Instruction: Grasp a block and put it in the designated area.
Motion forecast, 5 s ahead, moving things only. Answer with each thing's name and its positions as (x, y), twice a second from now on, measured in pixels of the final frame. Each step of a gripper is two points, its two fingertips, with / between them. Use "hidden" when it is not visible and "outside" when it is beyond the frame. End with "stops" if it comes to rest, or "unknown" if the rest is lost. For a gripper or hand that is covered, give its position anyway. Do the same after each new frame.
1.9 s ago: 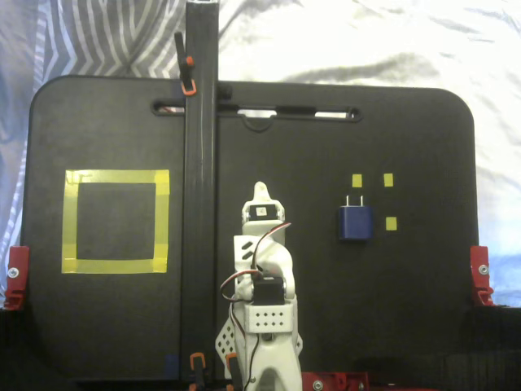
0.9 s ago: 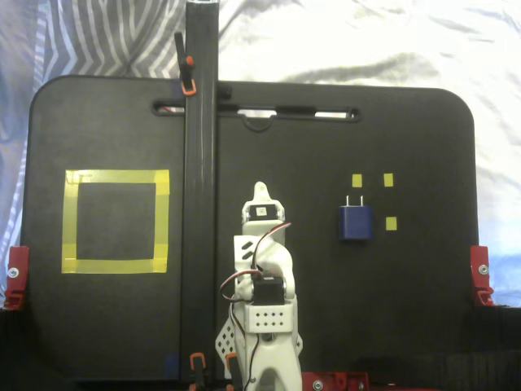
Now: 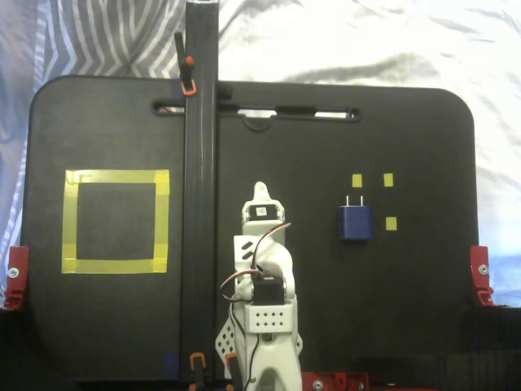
white robot gripper: (260, 183)/(260, 187) (260, 183)/(260, 187) (260, 183)/(260, 187) (260, 183)/(260, 187) (260, 183)/(260, 187) (272, 177)/(272, 182) (276, 174)/(278, 179) (279, 171)/(285, 176) (310, 209)/(317, 210) (344, 223)/(361, 223) (334, 224)/(368, 225)

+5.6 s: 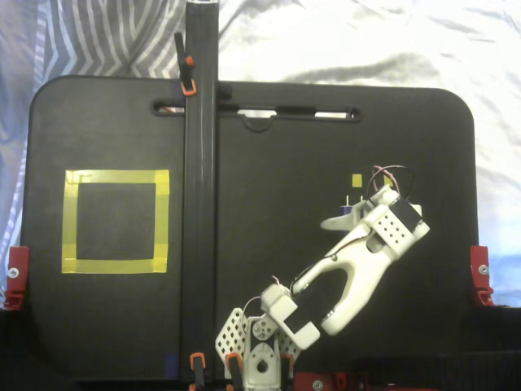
blue plug charger block: (356, 222) (356, 222) (356, 222) (356, 222) hidden hidden hidden (293, 197) (237, 187) (177, 196) hidden
white robot gripper: (322, 225)/(377, 228) (317, 221)/(379, 226) (313, 220)/(378, 223) (318, 220)/(375, 223) (337, 221)/(371, 222) (328, 220)/(363, 222) (313, 213)/(348, 217) (275, 197)/(311, 199) (219, 187)/(255, 188) (159, 197)/(194, 197) (118, 209)/(153, 209)

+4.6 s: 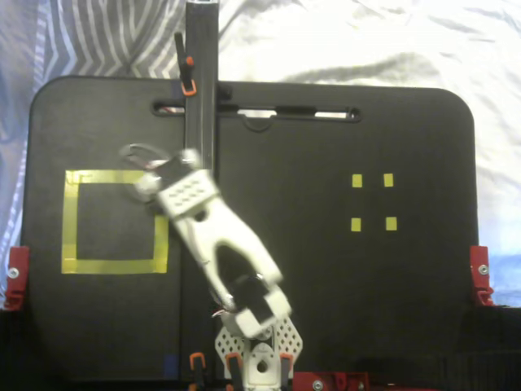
blue plug charger block: (164, 198) hidden (125, 215) stops
white robot gripper: (147, 199)/(182, 199) (115, 211)/(151, 211) (108, 217)/(143, 216) (105, 217)/(140, 216) (104, 217)/(139, 217) (95, 219)/(139, 217) (93, 215)/(139, 213) (96, 213)/(142, 212) (99, 212)/(144, 210) (139, 172)/(175, 171) (212, 106)/(229, 112)

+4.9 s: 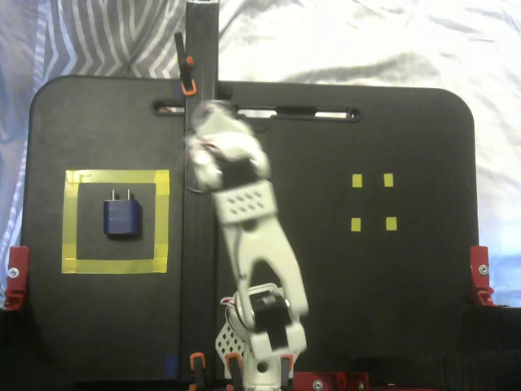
white robot gripper: (200, 106)/(221, 112) (256, 107)/(260, 112) (266, 129)/(266, 134) (262, 145)/(262, 151) (259, 162)/(259, 168) (255, 179)/(256, 183) (252, 182)/(253, 187) (256, 182)/(257, 187) stops

